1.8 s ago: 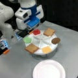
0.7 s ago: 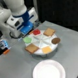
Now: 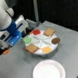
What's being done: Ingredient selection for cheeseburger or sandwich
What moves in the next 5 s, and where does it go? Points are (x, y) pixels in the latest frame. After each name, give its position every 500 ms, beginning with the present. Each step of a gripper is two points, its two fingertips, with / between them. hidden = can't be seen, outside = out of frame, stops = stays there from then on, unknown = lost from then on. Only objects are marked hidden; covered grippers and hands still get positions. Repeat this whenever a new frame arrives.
robot gripper: (25, 33)/(16, 42) (25, 35)/(16, 44) (22, 39)/(18, 51) (25, 40)/(21, 52) (27, 41)/(23, 53) (28, 43)/(25, 54) (29, 45)/(26, 56) (29, 44)/(26, 55) (30, 44)/(27, 55) (31, 44)/(28, 54) (30, 46)/(28, 52)

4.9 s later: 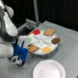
bread slice: (32, 49) (32, 49) (32, 49) (32, 49) (32, 51) (35, 55) (41, 61) (46, 69) (47, 73) (50, 72) (51, 72)
robot gripper: (30, 45)/(28, 53) (30, 46)/(28, 51) (29, 47)/(28, 50) (28, 48)/(28, 49) (29, 49)/(28, 51) (31, 54)/(31, 55) (38, 60)/(37, 61) (43, 68)/(42, 70) (44, 72)/(44, 74) (46, 71)/(46, 73) (47, 70)/(46, 74)

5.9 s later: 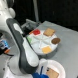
robot gripper: (48, 69)/(46, 77) (46, 65)/(43, 75) (44, 61)/(39, 71) (41, 54)/(35, 66) (36, 43)/(27, 53) (33, 36)/(25, 44) (37, 35)/(30, 42) (40, 34)/(33, 41) (42, 35)/(35, 41) (44, 35)/(37, 42) (44, 36)/(38, 43)

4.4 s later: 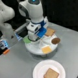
green lettuce leaf: (28, 40) (28, 40) (28, 40) (28, 40) (27, 41) (27, 42) (30, 46) (32, 50) (33, 50) stops
bread slice: (49, 32) (49, 32) (49, 32) (49, 32) (49, 32) (48, 31) (42, 32) (36, 32) stops
brown burger patty: (56, 41) (56, 41) (56, 41) (56, 41) (56, 40) (56, 39) (53, 36) (49, 32) (49, 32) stops
yellow cheese slice: (47, 50) (47, 50) (47, 50) (47, 50) (47, 50) (49, 49) (52, 45) (55, 41) stops
robot gripper: (44, 35)/(37, 41) (44, 35)/(38, 42) (44, 38)/(38, 45) (44, 39)/(38, 45) (44, 38)/(38, 46) (43, 38)/(39, 46) (41, 38)/(42, 46) (39, 38)/(44, 46) (38, 38)/(45, 45) (38, 38)/(44, 45) (37, 37)/(39, 44)

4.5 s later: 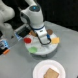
robot gripper: (38, 38)/(44, 45) (37, 37)/(39, 44) (36, 36)/(35, 43) (35, 35)/(31, 43) (33, 40)/(25, 49) (32, 44)/(23, 53) (32, 45)/(24, 55) (31, 45)/(24, 56) (30, 45)/(25, 56) (30, 45)/(26, 56) (30, 45)/(27, 56)

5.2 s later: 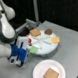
green lettuce leaf: (34, 50) (34, 50) (34, 50) (34, 50) (34, 50) (34, 50) (33, 50) (31, 52) (32, 60) (38, 69) (48, 72)
robot gripper: (31, 45)/(28, 56) (32, 44)/(29, 55) (33, 44)/(30, 55) (33, 46)/(31, 54) (33, 48)/(32, 53) (33, 50)/(33, 52) (33, 50)/(32, 52) (30, 52)/(29, 54) (31, 60)/(30, 62) (37, 69)/(37, 71) (47, 72)/(46, 74)

